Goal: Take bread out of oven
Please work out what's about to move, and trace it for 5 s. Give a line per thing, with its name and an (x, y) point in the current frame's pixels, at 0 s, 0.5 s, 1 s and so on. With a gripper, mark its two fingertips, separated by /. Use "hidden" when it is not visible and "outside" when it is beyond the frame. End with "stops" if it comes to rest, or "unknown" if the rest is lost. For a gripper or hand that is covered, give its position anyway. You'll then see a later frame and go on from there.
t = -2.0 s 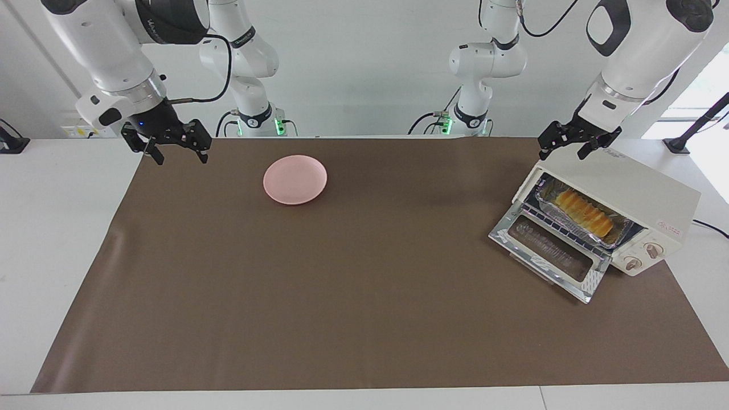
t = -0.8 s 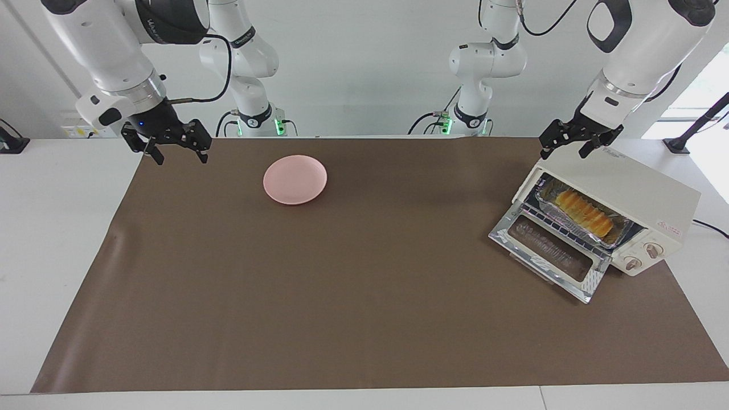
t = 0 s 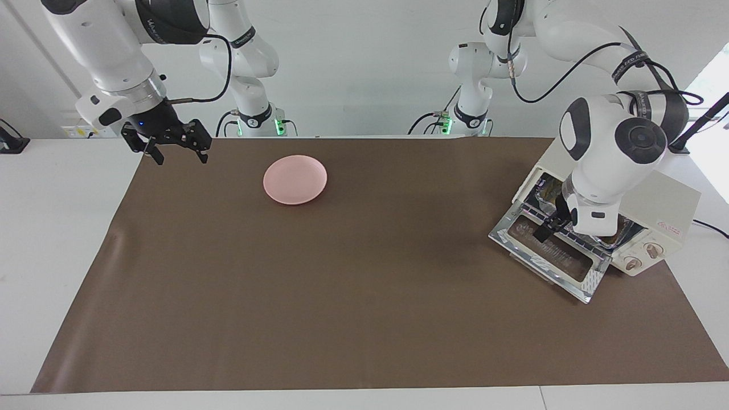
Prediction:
foil tray: (582, 214) (582, 214) (582, 214) (582, 214) (580, 217) (557, 238) (480, 258) (392, 251) (360, 239) stops
golden bread loaf: (583, 213) (583, 213) (583, 213) (583, 213) (581, 217) (558, 240) (482, 261) (391, 255) (358, 245) stops
robot's left gripper: (542, 238)/(568, 217) (560, 238)/(581, 214) (562, 236)/(583, 213) (552, 241)/(571, 219) (551, 241)/(563, 228) (551, 254)/(552, 253) (453, 270)/(455, 269) (355, 242)/(357, 242) (332, 237)/(335, 237) (331, 236)/(359, 236) (451, 225)/(485, 219)
robot's right gripper: (163, 161)/(204, 160) (163, 161)/(204, 160) (163, 161)/(204, 160) (163, 161)/(204, 160) (163, 161)/(204, 160) (163, 161)/(204, 160) (163, 161)/(204, 160) (163, 161)/(204, 160) (163, 161)/(203, 160) (164, 161)/(204, 160) (235, 189)/(275, 184)

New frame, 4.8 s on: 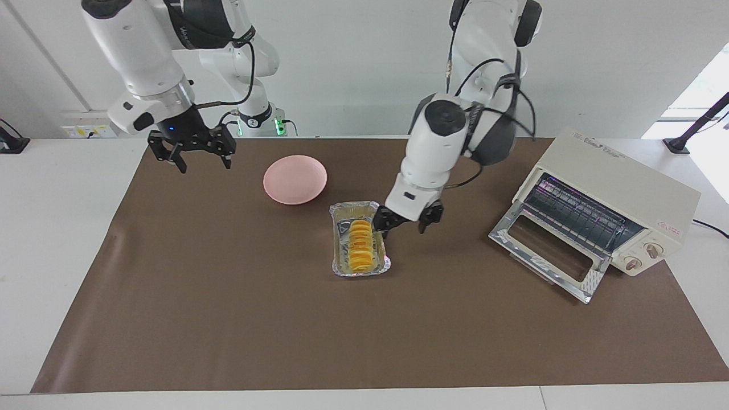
foil tray: (360, 239) (360, 239) (360, 239) (361, 239) (354, 244) (323, 251) (288, 255) stops
golden bread loaf: (361, 246) (361, 246) (361, 246) (361, 246) (355, 250) (325, 257) (292, 262) stops
robot's left gripper: (384, 237)/(418, 232) (512, 214)/(546, 209) (537, 172)/(570, 168) (537, 167)/(570, 164) (539, 163)/(572, 161) (540, 162)/(573, 160) (539, 152)/(575, 152) (535, 155)/(572, 156) stops
robot's right gripper: (187, 170)/(227, 166) (296, 214)/(333, 208) (323, 245)/(355, 244) (329, 245)/(349, 246) (339, 243)/(340, 243) (285, 257)/(285, 257) (269, 257)/(269, 257) (263, 258)/(274, 256) (265, 252)/(298, 248) (273, 262)/(304, 259) (278, 261)/(302, 259)

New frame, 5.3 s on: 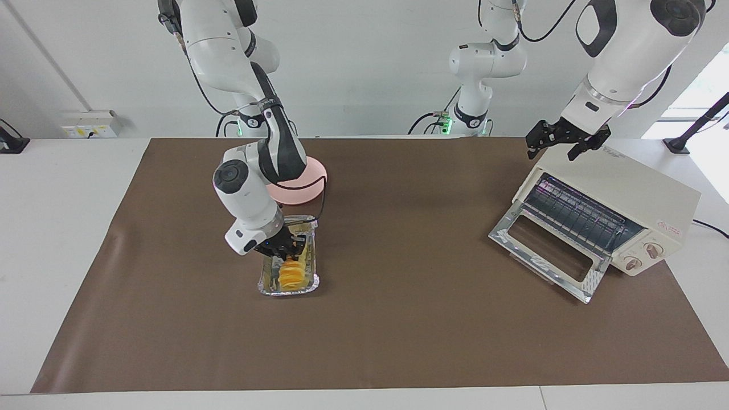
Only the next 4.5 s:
golden bread loaf: (293, 263) (288, 225) (291, 193) (295, 183) stops
robot's right gripper: (286, 260)/(295, 259) (285, 233)/(288, 233) (288, 183)/(291, 182) (293, 182)/(295, 182) (296, 180)/(298, 180) (288, 181)/(307, 179) (259, 167)/(293, 163) (197, 147)/(237, 144) (179, 147)/(220, 146) (179, 144)/(219, 143)

